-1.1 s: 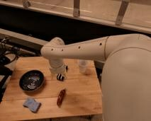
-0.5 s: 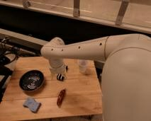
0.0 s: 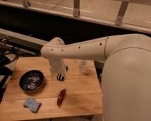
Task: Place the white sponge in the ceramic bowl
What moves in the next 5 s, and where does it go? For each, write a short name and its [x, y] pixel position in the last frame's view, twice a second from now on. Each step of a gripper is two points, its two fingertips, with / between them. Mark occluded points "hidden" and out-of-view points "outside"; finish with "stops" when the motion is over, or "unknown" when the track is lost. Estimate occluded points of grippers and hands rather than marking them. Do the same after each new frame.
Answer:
robot's right gripper: [52, 79]/[67, 78] [52, 79]/[67, 78] [52, 79]/[67, 78] [52, 79]/[67, 78] [50, 81]/[65, 78] [47, 84]/[62, 80] [47, 84]/[62, 80] [44, 86]/[59, 81] [43, 88]/[58, 83] [40, 90]/[55, 84] [36, 93]/[51, 86]

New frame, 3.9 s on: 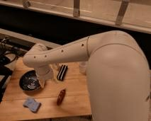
robot's right gripper: [43, 87]/[58, 83] [40, 90]/[55, 84] [37, 93]/[52, 86] [33, 97]/[49, 89] [30, 101]/[46, 92] [30, 103]/[45, 92] [30, 103]/[44, 92] [27, 101]/[41, 91] [22, 107]/[37, 96] [24, 105]/[38, 95] [25, 107]/[39, 98]

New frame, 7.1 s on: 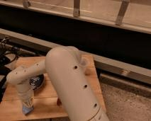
blue-grey sponge: [28, 107] [28, 106] [28, 106] [28, 106] [28, 106] [28, 106] [28, 106] [28, 105] [28, 104] [28, 104] [27, 103]
robot's right gripper: [27, 110]/[33, 106] [26, 109]/[32, 105] [26, 107]/[30, 104] [13, 109]/[27, 98] [11, 111]/[29, 97] [16, 112]/[33, 98] [20, 113]/[37, 101] [23, 112]/[34, 104] [28, 107]/[30, 106] [27, 106]/[29, 105] [26, 105]/[28, 104]

